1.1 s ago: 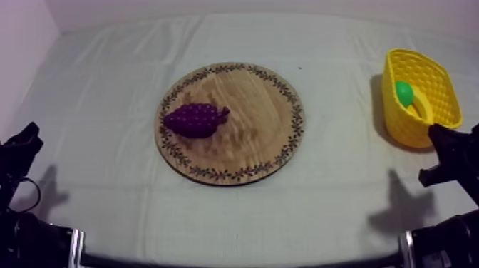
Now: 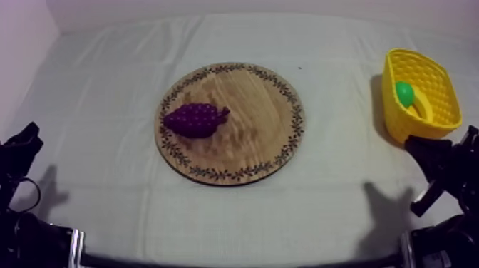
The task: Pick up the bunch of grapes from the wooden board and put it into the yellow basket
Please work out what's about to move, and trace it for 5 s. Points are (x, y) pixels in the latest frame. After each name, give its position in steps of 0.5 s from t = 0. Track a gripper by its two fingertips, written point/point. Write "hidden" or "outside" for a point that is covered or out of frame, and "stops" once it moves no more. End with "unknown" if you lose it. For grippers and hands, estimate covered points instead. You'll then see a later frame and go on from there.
robot's right gripper: (412, 143)/(412, 143) (415, 114)/(415, 114) (365, 37)/(365, 37) (254, 12)/(254, 11) (208, 37)/(209, 33) (207, 59)/(218, 16) (207, 92)/(218, 44) (209, 121)/(218, 76) (202, 130)/(210, 88) (200, 133)/(207, 97) (202, 126)/(208, 97)

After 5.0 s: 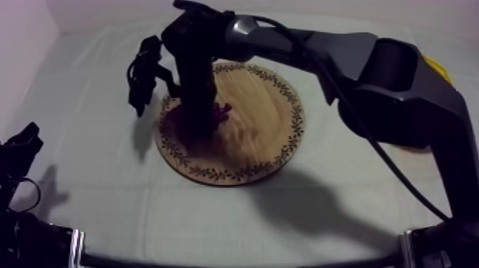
purple bunch of grapes: (197, 118) (186, 64) (222, 27) (315, 14) (403, 34) (419, 63) (418, 93) (418, 112) stops
robot's right gripper: (202, 126)/(208, 97) (191, 79)/(202, 46) (215, 41)/(232, 10) (309, 24)/(331, 5) (397, 39)/(420, 30) (433, 69)/(455, 64) (415, 93)/(445, 86) (420, 84)/(452, 75) (437, 83)/(446, 79) (438, 111)/(438, 110) (431, 138)/(432, 138)

